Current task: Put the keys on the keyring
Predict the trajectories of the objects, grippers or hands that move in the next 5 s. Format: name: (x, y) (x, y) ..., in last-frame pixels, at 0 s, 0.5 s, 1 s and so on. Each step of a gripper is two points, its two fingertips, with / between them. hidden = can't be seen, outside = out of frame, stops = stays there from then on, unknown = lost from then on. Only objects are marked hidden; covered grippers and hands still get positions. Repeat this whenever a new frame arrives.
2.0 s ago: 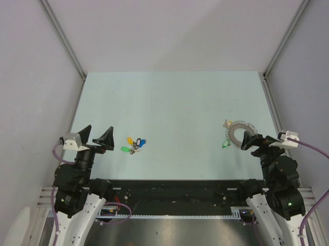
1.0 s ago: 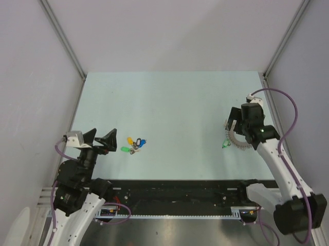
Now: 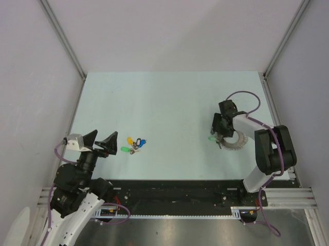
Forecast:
large metal keyring disc with small rings: (232, 137) (209, 135) (206, 134) (206, 134) (205, 136) (204, 139) (205, 139) (206, 139) (205, 139) (203, 138) (191, 130)
robot's left gripper: (97, 129)/(116, 131) (98, 130)/(117, 131) (99, 129)/(118, 131) (99, 130)/(118, 131) (101, 129)/(120, 130) (102, 129)/(121, 130) (102, 129)/(121, 130) (102, 129)/(121, 130) (102, 129)/(121, 130) (108, 129)/(127, 131) (134, 122)/(149, 131)
robot's right gripper: (213, 133)/(223, 136) (189, 129)/(198, 127) (187, 137)/(191, 136) (192, 139)/(193, 138) (192, 140)/(192, 140) (196, 149)/(200, 148) (196, 142)/(198, 142) (196, 144)/(197, 144) (195, 144)/(195, 144) (195, 139)/(195, 139) (193, 120)/(193, 120)

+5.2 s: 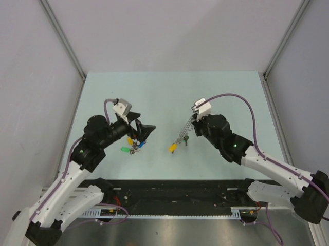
large metal keyring disc with small rings: (188, 128) (185, 134) (178, 141) (176, 143) (176, 145) (176, 147) (175, 146) (171, 145) stops
robot's left gripper: (141, 115)/(155, 126) (165, 113)/(172, 128) (167, 122)/(169, 136) (172, 133)/(172, 141) (173, 139)/(173, 141) (175, 141)/(175, 142) (176, 141)/(176, 141) (171, 141)/(171, 141) (169, 139)/(169, 139) (169, 139)/(169, 139) (168, 142)/(168, 142)
robot's right gripper: (193, 119)/(193, 119) (185, 125)/(185, 125) (177, 135)/(177, 135) (176, 136)/(176, 136) (175, 137)/(175, 137) (174, 137)/(174, 137) (176, 137)/(176, 137) (180, 135)/(183, 130) (173, 142)/(177, 135) (170, 151)/(170, 148) (177, 148)/(179, 142)

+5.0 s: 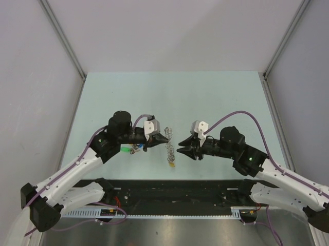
robot's left gripper: (168, 141)/(168, 141) (167, 145)/(167, 145) (167, 145)/(167, 145) (167, 144)/(167, 144) (167, 143)/(167, 143) (165, 131)/(167, 141) (170, 134)/(171, 139) (173, 139)/(173, 142) (173, 140)/(173, 141) stops
robot's right gripper: (177, 150)/(178, 145) (171, 150)/(174, 142) (169, 145)/(173, 137) (167, 142)/(170, 136) (167, 140)/(167, 140) (174, 134)/(174, 134) (173, 137)/(173, 137) (173, 137)/(173, 137) (172, 138)/(172, 138) (173, 138)/(173, 137) (178, 135)/(181, 130)

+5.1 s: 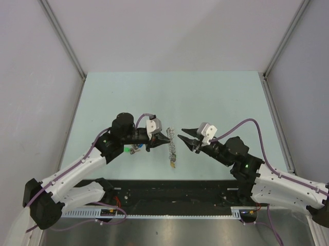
large metal keyring disc with small rings: (172, 145) (172, 145) (173, 147) (168, 140) (162, 135) (148, 126) (132, 120) (129, 122) (125, 121) stops
robot's left gripper: (170, 141)/(170, 141) (170, 140)/(170, 140) (171, 142)/(171, 142) (168, 133)/(168, 133) (160, 128)/(160, 128) (143, 121)/(143, 121) (128, 114)/(128, 114) (122, 113)/(122, 113) (119, 113)/(119, 113) stops
robot's right gripper: (178, 134)/(181, 129) (174, 136)/(178, 131) (177, 135)/(184, 126) (194, 124)/(204, 118) (184, 133)/(192, 126) (164, 146)/(171, 138) (144, 153)/(149, 144) (142, 144)/(147, 138) (147, 141)/(149, 138) (146, 141)/(148, 138) (145, 141)/(145, 139)

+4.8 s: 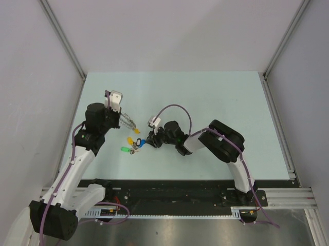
large metal keyring disc with small rings: (125, 120) (124, 121) (129, 121) stops
key with blue tag: (143, 142) (142, 142) (157, 145) (175, 143) hidden hidden (179, 148) stops
robot's left gripper: (119, 113)/(119, 113) (119, 114)/(119, 114) (127, 115)/(127, 115) stops
robot's right gripper: (146, 141)/(147, 139) (145, 140)/(145, 140) (157, 142)/(157, 142) (192, 138)/(192, 138) (188, 143)/(188, 143) (179, 148)/(181, 144) (186, 146)/(188, 144) (182, 144)/(183, 143) stops

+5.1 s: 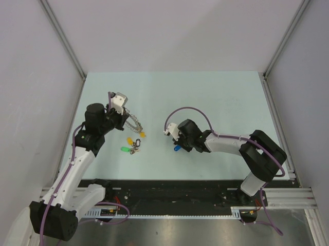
large metal keyring disc with small rings: (131, 121) (135, 121) (158, 130) (171, 137) (170, 145) (168, 147) stops
key with blue tag: (178, 148) (179, 142) (187, 132) (183, 137) (177, 142) (175, 145) hidden hidden hidden hidden hidden
robot's left gripper: (128, 115)/(128, 115) (133, 116)/(133, 116) (155, 124)/(155, 124) (169, 131)/(169, 131) (169, 140)/(169, 140) (167, 142)/(167, 142) stops
robot's right gripper: (182, 145)/(182, 145) (183, 140)/(183, 140) (187, 129)/(187, 129) (182, 134)/(182, 134) (178, 139)/(178, 139) (174, 143)/(174, 143) stops

